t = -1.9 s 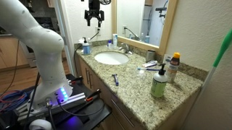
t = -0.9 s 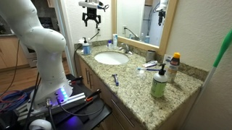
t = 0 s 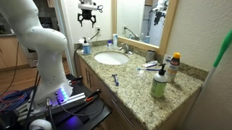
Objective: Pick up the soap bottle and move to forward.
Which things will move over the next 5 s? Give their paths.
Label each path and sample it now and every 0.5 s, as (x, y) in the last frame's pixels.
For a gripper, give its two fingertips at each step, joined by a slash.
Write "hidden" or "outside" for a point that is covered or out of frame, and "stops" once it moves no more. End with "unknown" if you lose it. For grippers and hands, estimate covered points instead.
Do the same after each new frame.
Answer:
gripper: (92, 27)/(83, 26) (87, 26)/(77, 26) (90, 33)/(81, 33) (88, 35)/(80, 35) (89, 36)/(81, 36) (89, 37)/(80, 37) (89, 37)/(80, 37) (89, 37)/(80, 37) (89, 39)/(81, 41) stops

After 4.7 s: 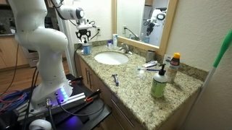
blue soap pump bottle: (86, 48) (86, 48) (86, 48) (89, 42) (93, 33) (102, 29) (114, 28) (124, 29) (129, 35) (133, 41) (132, 45)
gripper: (88, 40)/(82, 41) (88, 41)/(83, 42) (87, 41)/(84, 42) (88, 37)/(85, 37) (96, 22)/(93, 22) (106, 23)/(103, 24) (118, 19)/(115, 20) (125, 21)/(123, 21) (127, 26)/(125, 26) (134, 34)/(132, 34) (134, 38)/(132, 38)

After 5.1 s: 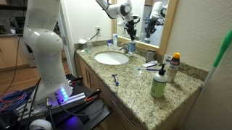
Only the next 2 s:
gripper: (134, 39)/(132, 39) (134, 42)/(132, 41) (136, 44)/(134, 43) (136, 44)/(134, 43) (136, 36)/(131, 35)

